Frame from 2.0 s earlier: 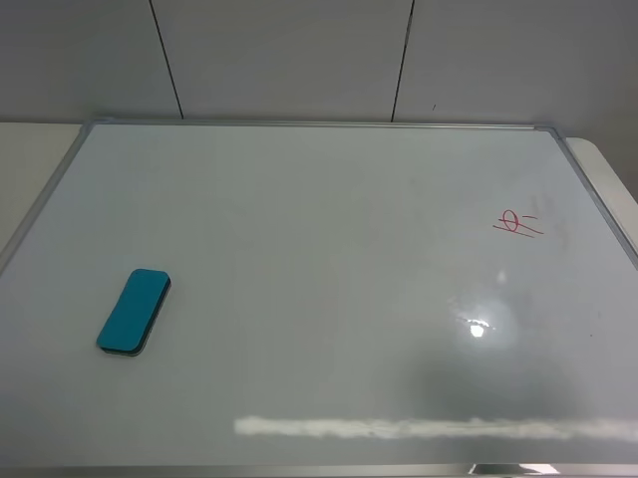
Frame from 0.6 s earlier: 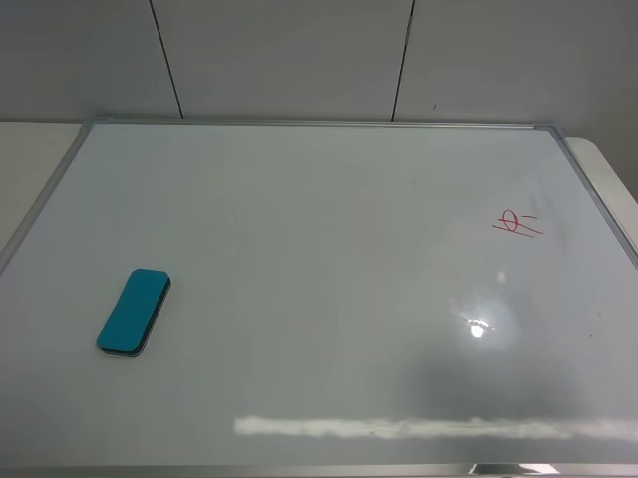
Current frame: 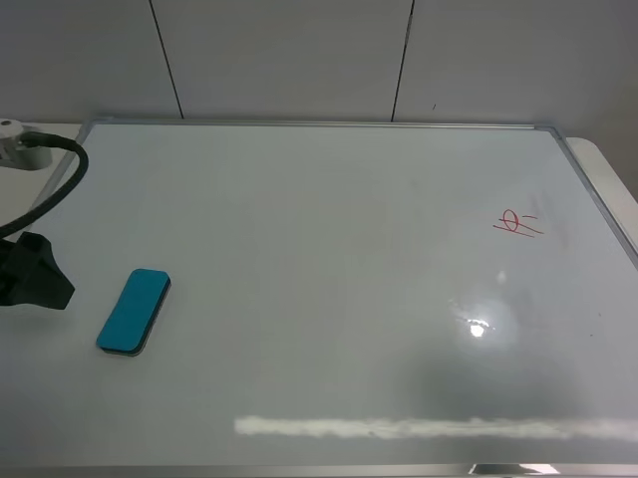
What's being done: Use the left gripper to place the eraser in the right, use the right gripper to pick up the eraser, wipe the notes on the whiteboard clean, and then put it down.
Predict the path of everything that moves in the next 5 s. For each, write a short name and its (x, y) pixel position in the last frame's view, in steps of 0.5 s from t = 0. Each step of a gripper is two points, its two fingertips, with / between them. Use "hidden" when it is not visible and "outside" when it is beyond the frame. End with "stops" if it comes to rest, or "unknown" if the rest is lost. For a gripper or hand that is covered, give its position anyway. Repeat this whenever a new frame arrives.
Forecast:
teal whiteboard eraser: (134, 312) (134, 312) (134, 312) (134, 312) (134, 312) (207, 305) (292, 298) (442, 318) (504, 315) (503, 310) (503, 310)
left gripper: (65, 305)/(0, 296) (132, 305)/(43, 294) (154, 315)/(72, 304) (156, 317)/(93, 306) (144, 313)/(107, 303) (213, 306)/(180, 301) (297, 297)/(263, 299) (447, 317)/(414, 319) (509, 314)/(475, 312) (511, 268)/(471, 261) outside

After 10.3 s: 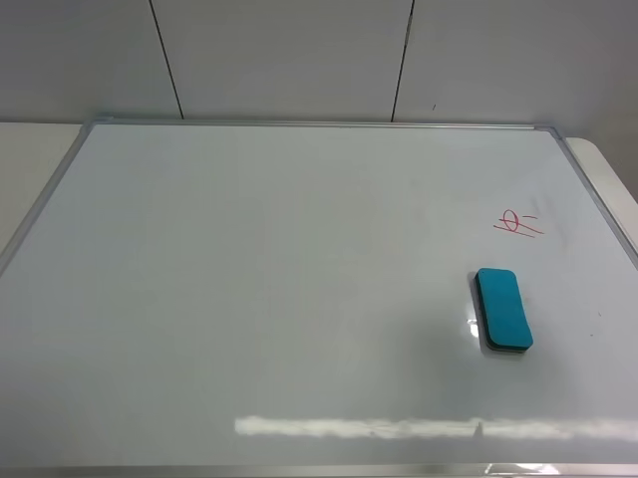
teal whiteboard eraser: (503, 310) (503, 310) (503, 310) (503, 310) (503, 310) (503, 310) (508, 312) (508, 270) (515, 236) (531, 237) (533, 244)
right gripper: outside outside (508, 289)/(603, 310) (472, 311)/(556, 324) (469, 312)/(553, 325) (468, 313)/(551, 326) (482, 315)/(539, 323) (486, 276)/(532, 279) (493, 242)/(538, 244) (510, 241)/(552, 245) (514, 247)/(554, 252)

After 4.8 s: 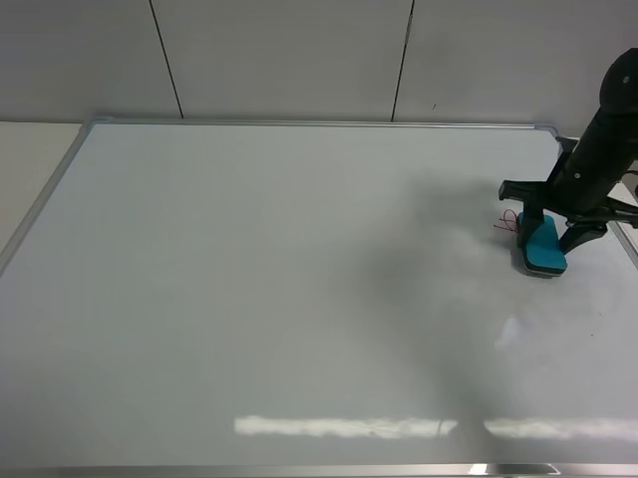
teal whiteboard eraser: (541, 244) (522, 242) (503, 226) (539, 218) (488, 209) (472, 202) (529, 198) (491, 194) (444, 206) (463, 250) (482, 293)
right gripper: (521, 246)/(562, 252) (503, 247)/(543, 250) (485, 230)/(523, 236) (519, 219)/(558, 229) (470, 212)/(507, 220) (456, 206)/(492, 211) (511, 203)/(549, 206) (473, 199)/(510, 200) (425, 213)/(463, 210) (443, 258)/(485, 255) (461, 303)/(507, 300)

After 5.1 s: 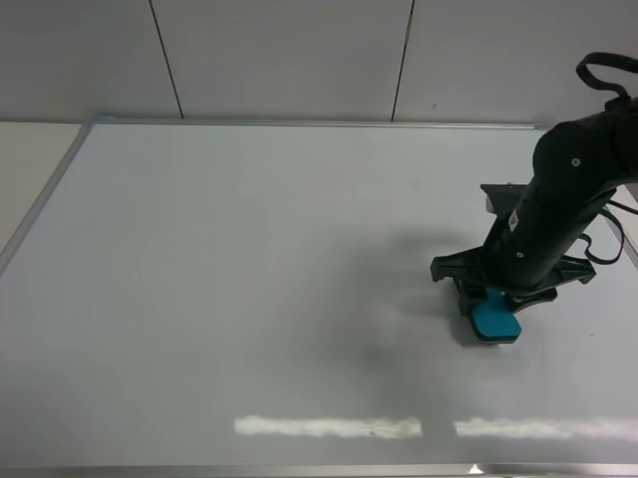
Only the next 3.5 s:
right gripper: (466, 314)/(512, 311) (485, 266)/(550, 273) (505, 218)/(587, 235) (517, 187)/(611, 211) outside outside outside outside

